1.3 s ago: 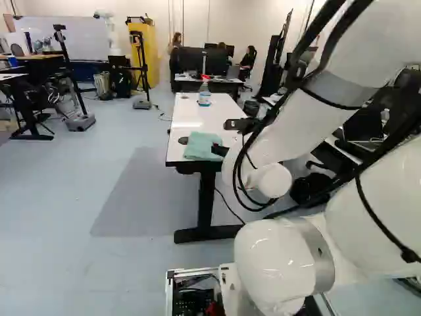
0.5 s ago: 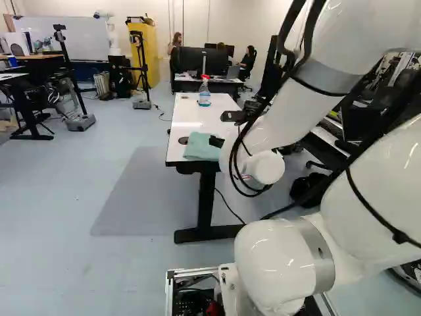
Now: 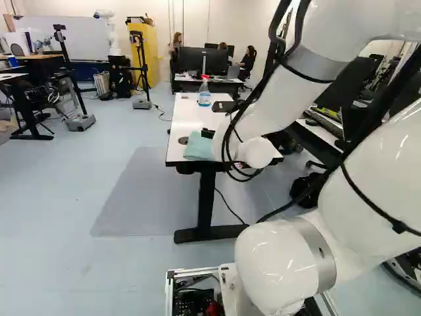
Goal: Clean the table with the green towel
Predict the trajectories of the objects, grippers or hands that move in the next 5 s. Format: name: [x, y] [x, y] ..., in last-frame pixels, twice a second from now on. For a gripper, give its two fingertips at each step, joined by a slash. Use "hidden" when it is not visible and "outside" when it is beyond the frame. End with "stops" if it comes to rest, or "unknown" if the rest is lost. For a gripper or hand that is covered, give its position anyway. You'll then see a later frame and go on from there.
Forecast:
green towel: [203, 146] [203, 146] [203, 146] [203, 146] [203, 146] [203, 146] [203, 146] [203, 145] [204, 144] [209, 138] [215, 134]
robot's right gripper: [206, 130]/[233, 129] [200, 134]/[226, 134] [196, 135]/[222, 137] [192, 137]/[217, 139] [190, 134]/[214, 137] [190, 137]/[214, 139] [191, 140]/[212, 141] [199, 141]/[203, 141] [202, 135]/[204, 136] [208, 126]/[210, 126] [215, 123]/[217, 124]

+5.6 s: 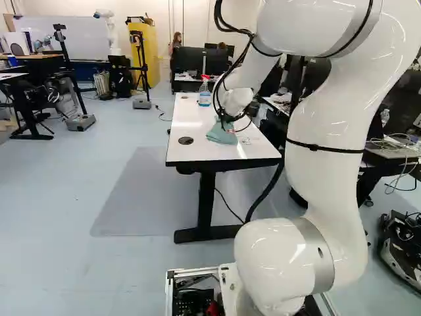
green towel: [222, 132] [222, 133] [222, 134] [222, 135] [223, 135] [228, 133] [235, 132] [239, 134] [244, 136] [247, 139] [249, 144]
robot's right gripper: [222, 121]/[225, 122] [222, 126]/[224, 126] [221, 129]/[224, 129] [221, 132]/[223, 133] [224, 132]/[227, 133] [231, 130]/[233, 130] [238, 129]/[240, 130] [246, 131]/[248, 132] [249, 133]/[252, 134] [251, 134]/[254, 135] [254, 138]/[256, 139]

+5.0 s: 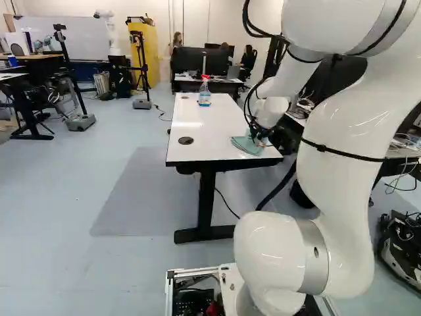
green towel: [249, 144] [245, 147] [239, 146] [236, 142] [234, 138] [236, 136] [242, 136] [247, 140] [244, 143] [241, 146] [238, 148]
robot's right gripper: [254, 138]/[256, 139] [249, 140]/[251, 141] [239, 139]/[242, 139] [233, 135]/[236, 135] [232, 131]/[234, 131] [239, 129]/[241, 130] [246, 131]/[249, 132] [251, 135]/[253, 136] [253, 139]/[256, 140] [247, 141]/[249, 142] [238, 140]/[240, 141]

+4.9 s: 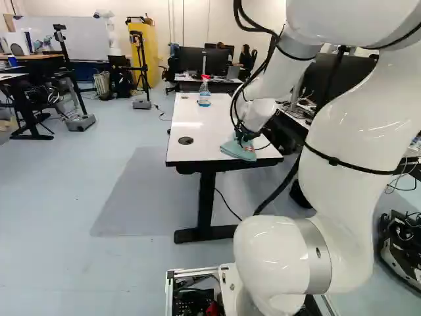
green towel: [239, 148] [236, 146] [234, 143] [232, 141] [232, 144] [233, 147] [233, 146] [231, 142] [229, 139] stops
robot's right gripper: [240, 141]/[242, 141] [231, 138]/[234, 138] [230, 134]/[232, 135] [230, 130]/[233, 131] [231, 133]/[234, 134] [233, 138]/[236, 138] [233, 138]/[236, 138] [229, 131]/[232, 131] [226, 127]/[229, 127] [227, 127]/[229, 128] [226, 132]/[229, 133]

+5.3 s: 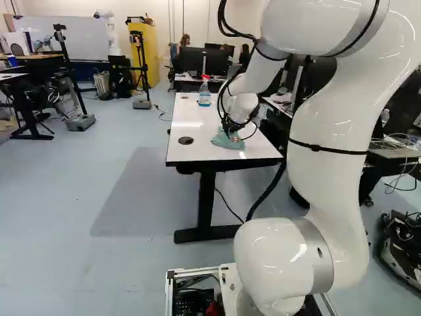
green towel: [228, 138] [228, 139] [230, 139] [236, 139] [244, 139] [249, 142] [248, 145] [243, 146] [238, 145] [234, 144] [232, 140]
robot's right gripper: [226, 133]/[229, 133] [226, 134]/[228, 135] [232, 134]/[234, 135] [240, 134]/[242, 135] [248, 134]/[250, 135] [254, 136]/[257, 137] [253, 141]/[255, 141] [245, 141]/[248, 142] [236, 141]/[238, 142] [230, 137]/[233, 138] [231, 133]/[233, 134]

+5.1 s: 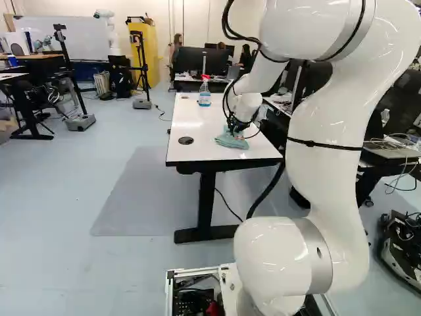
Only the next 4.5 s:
green towel: [232, 139] [236, 137] [242, 138] [249, 139] [254, 143] [256, 149] [253, 153] [247, 153] [243, 149] [239, 146]
robot's right gripper: [231, 132]/[234, 133] [239, 132]/[241, 132] [247, 132]/[249, 132] [254, 134]/[257, 135] [260, 138]/[262, 139] [262, 143]/[265, 144] [258, 146]/[261, 147] [248, 145]/[251, 145] [241, 136]/[244, 137] [234, 134]/[237, 135]

